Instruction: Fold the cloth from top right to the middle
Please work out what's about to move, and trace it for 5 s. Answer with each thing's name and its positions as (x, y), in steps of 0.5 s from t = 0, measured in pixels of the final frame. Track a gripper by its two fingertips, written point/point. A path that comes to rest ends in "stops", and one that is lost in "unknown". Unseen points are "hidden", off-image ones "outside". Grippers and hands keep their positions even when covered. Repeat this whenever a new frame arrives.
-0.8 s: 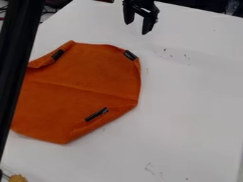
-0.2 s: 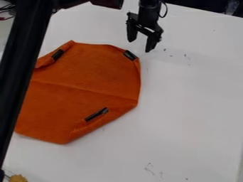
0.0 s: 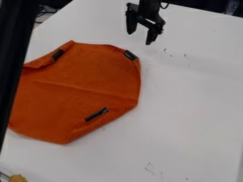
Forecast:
black robot gripper: (130, 34)/(148, 44) (128, 40)/(147, 49) (126, 45)/(145, 53) (125, 48)/(141, 55) (125, 51)/(138, 58) (117, 52)/(128, 57) (104, 51)/(114, 54) (89, 54)/(99, 57) (68, 78)/(79, 79) (59, 81)/(82, 83) (58, 67)/(84, 70)

